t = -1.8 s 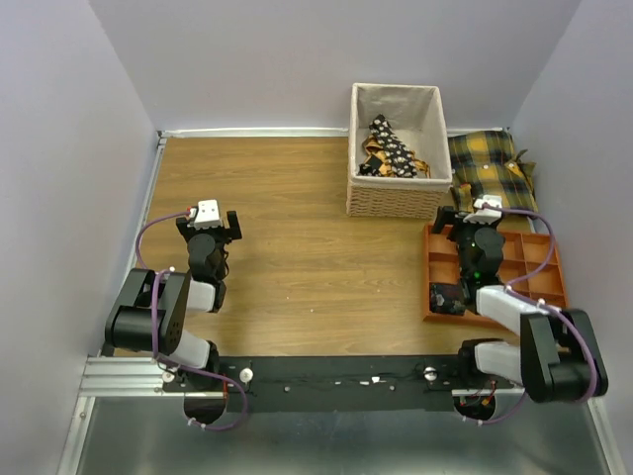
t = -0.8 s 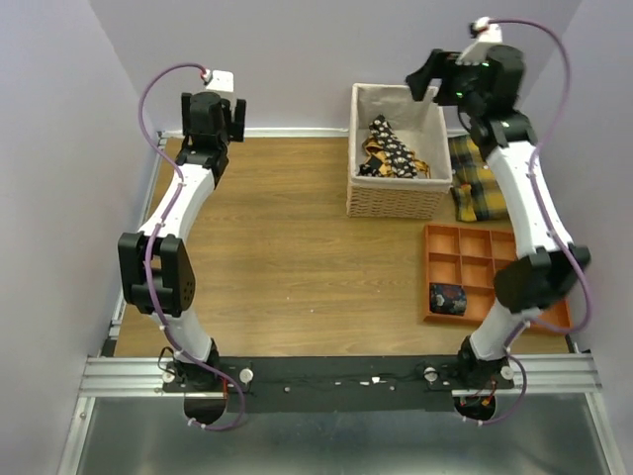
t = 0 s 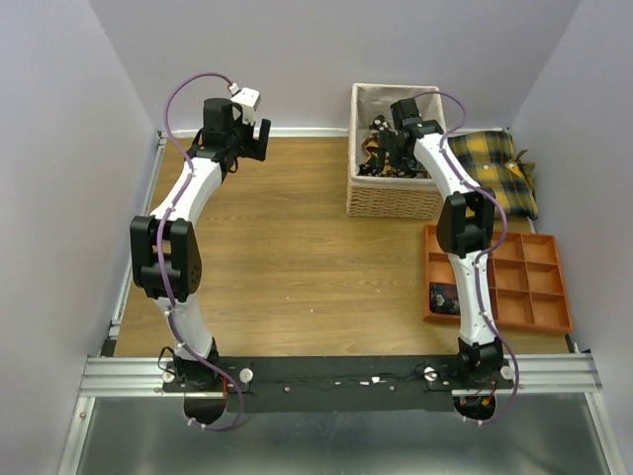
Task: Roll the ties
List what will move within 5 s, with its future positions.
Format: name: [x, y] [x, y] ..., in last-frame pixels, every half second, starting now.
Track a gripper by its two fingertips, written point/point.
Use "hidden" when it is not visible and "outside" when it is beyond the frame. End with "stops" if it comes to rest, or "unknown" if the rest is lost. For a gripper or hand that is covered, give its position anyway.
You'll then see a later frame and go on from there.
black floral tie: [392, 155] [392, 155] [392, 155] [392, 155] [393, 153] [396, 147] [400, 142] [400, 152] [401, 160] [402, 158] [418, 127]
robot's right gripper: [383, 171]/[408, 174] [390, 156]/[412, 158] [386, 146]/[404, 146] [385, 151]/[402, 152] [396, 170]/[396, 170] [403, 159]/[403, 159] [403, 142]/[403, 142] [391, 158]/[396, 158] [396, 151]/[406, 153] [402, 150]/[402, 150] [423, 102]/[423, 102]

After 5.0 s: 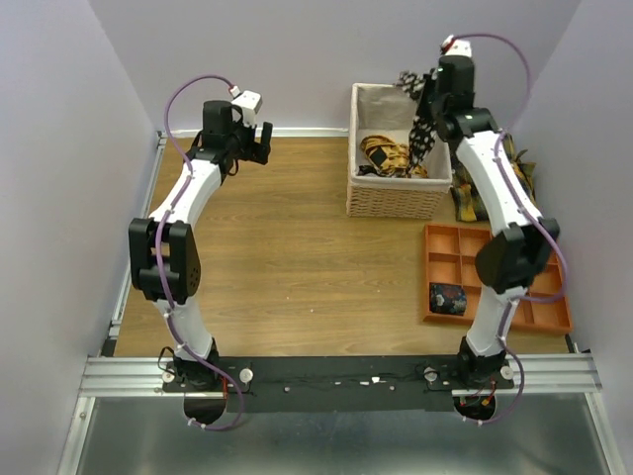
black floral tie: [418, 127] [408, 93] [411, 103] [350, 171] [319, 216] [311, 219] [308, 217] [307, 219] [305, 224] stops
robot's left gripper: [240, 140]/[269, 149] [236, 148]/[267, 160] [213, 173]/[248, 188] [202, 188]/[239, 199] [190, 202]/[228, 209] [197, 203]/[229, 212] [217, 159]/[241, 171] [229, 163]/[248, 177] [225, 148]/[240, 164] [229, 146]/[251, 163] [229, 179]/[257, 194]
robot's right gripper: [423, 102]/[423, 102] [415, 71]/[415, 71] [454, 89]/[454, 89] [349, 120]/[349, 120] [277, 184]/[279, 184] [272, 172]/[298, 164] [346, 241]/[356, 237] [355, 285]/[364, 282] [358, 295]/[367, 292] [352, 264]/[369, 253] [380, 302]/[382, 283]

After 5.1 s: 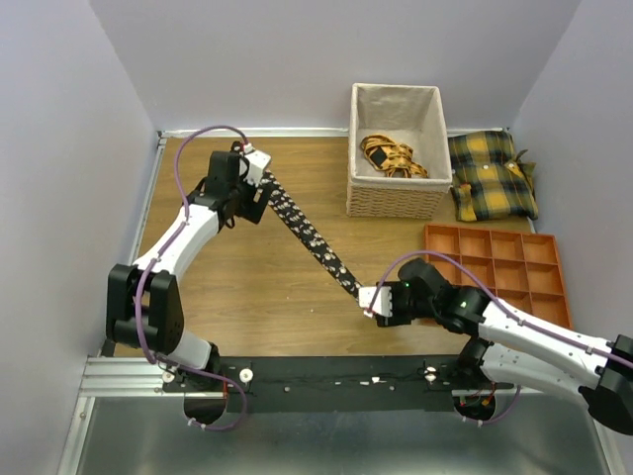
black floral tie: [302, 227] [302, 227] [301, 227] [298, 228] [291, 224] [286, 220] stops
robot's left gripper: [233, 196]/[260, 210] [233, 207]/[260, 221] [233, 206]/[260, 220] [242, 223]/[265, 242] [254, 256]/[267, 283] [263, 259]/[268, 288] [264, 256]/[270, 287] [249, 201]/[266, 221] [251, 156]/[260, 162] [250, 159]/[256, 165] [249, 161]/[254, 167]
robot's right gripper: [383, 312]/[383, 293] [379, 319]/[374, 303] [373, 316]/[371, 312] [358, 329]/[358, 328] [333, 329]/[332, 328] [318, 328]/[318, 328] [327, 333]/[327, 322] [326, 311]/[326, 311] [333, 287]/[333, 287] [318, 293]/[318, 293] [316, 296]/[316, 296]

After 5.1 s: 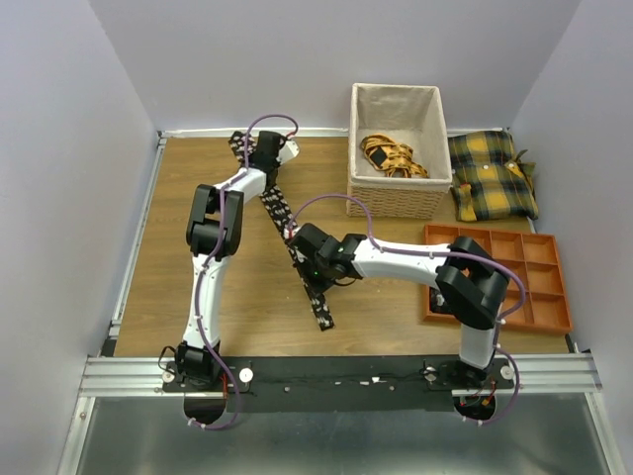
black floral tie: [283, 218] [271, 211] [271, 211] [271, 211] [267, 210] [260, 210] [254, 211] [252, 211] [252, 211] [253, 215] [253, 222]
robot's left gripper: [244, 161]/[249, 167] [210, 153]/[215, 159] [202, 141]/[221, 156] [197, 169]/[226, 183] [204, 215]/[233, 226] [210, 221]/[238, 232] [226, 213]/[250, 231] [231, 248]/[252, 272] [231, 247]/[251, 272] [231, 247]/[251, 272] [236, 249]/[252, 278]
robot's right gripper: [312, 292]/[312, 292] [299, 250]/[300, 250] [317, 204]/[346, 180] [310, 243]/[310, 243] [306, 256]/[306, 256] [284, 261]/[284, 261] [301, 259]/[314, 241] [314, 320]/[309, 300] [311, 316]/[306, 305] [302, 314]/[298, 306] [299, 334]/[299, 334]

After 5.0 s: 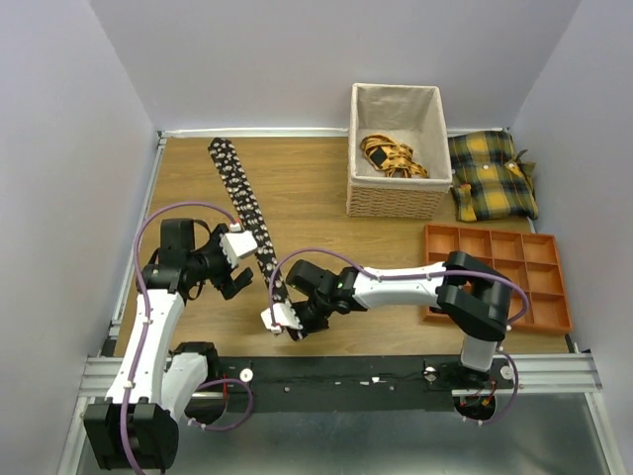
black floral tie: [253, 223] [253, 223] [252, 217] [252, 213] stops
robot's left gripper: [237, 251]/[252, 280] [247, 274]/[253, 303] [260, 290]/[258, 320] [268, 302]/[260, 328] [269, 297]/[263, 325] [275, 299]/[271, 322] [278, 296]/[274, 315] [276, 296]/[273, 312] [278, 301]/[276, 307] [278, 307]/[278, 307] [280, 317]/[280, 317]
robot's right gripper: [299, 335]/[299, 335] [290, 327]/[290, 327] [278, 327]/[278, 327] [275, 315]/[275, 315] [273, 314]/[273, 314] [277, 312]/[277, 312] [278, 305]/[278, 305] [278, 306]/[278, 306] [279, 306]/[279, 306] [279, 300]/[281, 300] [311, 304]/[313, 302]

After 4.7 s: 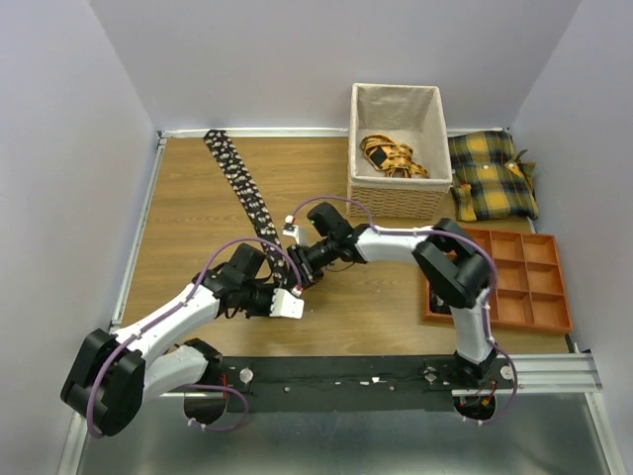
black floral tie: [256, 209] [256, 213] [256, 217] [255, 220] [255, 220] [255, 220] [255, 220] [255, 220] [253, 226] [251, 233] [250, 237]
robot's left gripper: [279, 309]/[279, 309] [280, 318]/[280, 318] [280, 317]/[280, 317] [279, 326]/[279, 326] [279, 326]/[279, 326] [279, 326]/[279, 326] [279, 325]/[279, 325] [278, 326]/[278, 326] [268, 293]/[266, 324] [259, 290]/[258, 318] [230, 271]/[238, 299]
robot's right gripper: [285, 298]/[287, 297] [318, 312]/[321, 307] [300, 326]/[300, 317] [287, 330]/[287, 319] [284, 334]/[284, 318] [282, 331]/[282, 318] [282, 331]/[283, 318] [281, 324]/[281, 324] [281, 334]/[281, 334] [276, 336]/[276, 335] [272, 346]/[272, 345]

